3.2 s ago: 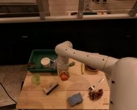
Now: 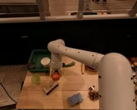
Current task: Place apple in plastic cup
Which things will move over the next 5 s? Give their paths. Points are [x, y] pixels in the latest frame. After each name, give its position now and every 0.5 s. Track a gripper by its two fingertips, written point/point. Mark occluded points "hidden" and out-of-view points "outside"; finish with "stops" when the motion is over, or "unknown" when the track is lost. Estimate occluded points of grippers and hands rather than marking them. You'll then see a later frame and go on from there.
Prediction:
red apple: [56, 76] [56, 77] [55, 79] [54, 76] [52, 75] [48, 73] [44, 72] [39, 72] [36, 73] [35, 73] [34, 74]
robot's right gripper: [61, 78]/[51, 79] [60, 79]/[52, 79] [55, 80]/[54, 80] [53, 78]/[52, 78] [51, 76]/[50, 76] [46, 75]/[45, 75] [42, 74]/[41, 74] [37, 74]/[36, 74] [34, 75]/[33, 75] [32, 76]/[31, 76] [34, 76]/[27, 78]

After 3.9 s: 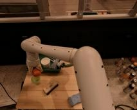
red apple: [37, 73] [35, 73] [34, 74] [33, 75] [34, 77] [36, 78] stops
robot's right gripper: [34, 75]/[33, 75] [32, 76]/[31, 76] [33, 76]/[28, 78] [38, 75]/[23, 79] [39, 74]/[22, 79] [39, 74]/[22, 79] [39, 74]/[23, 79] [40, 73]/[23, 79] stops

